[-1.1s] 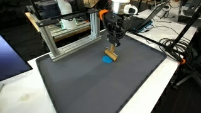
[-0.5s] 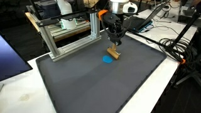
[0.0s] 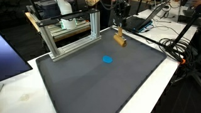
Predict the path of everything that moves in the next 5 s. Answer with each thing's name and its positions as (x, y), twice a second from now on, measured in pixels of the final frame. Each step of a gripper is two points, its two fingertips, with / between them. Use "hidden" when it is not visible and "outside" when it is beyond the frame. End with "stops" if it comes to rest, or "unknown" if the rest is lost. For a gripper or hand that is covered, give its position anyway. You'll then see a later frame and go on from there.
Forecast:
wooden dough roller: (120, 38) (110, 32) (99, 30) (90, 26) (88, 23) stops
gripper: (122, 24)/(118, 22) (112, 15)/(112, 13) (99, 17)/(102, 15) (88, 14)/(93, 13) (85, 10)/(90, 9) (84, 11)/(89, 11) (82, 11)/(88, 10) (82, 11)/(87, 10) (81, 12)/(88, 10) (79, 11)/(89, 8) (79, 5)/(89, 4)

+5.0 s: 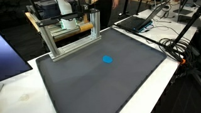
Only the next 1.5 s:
gripper: (79, 5)/(89, 4) outside outside (105, 8)/(115, 7)

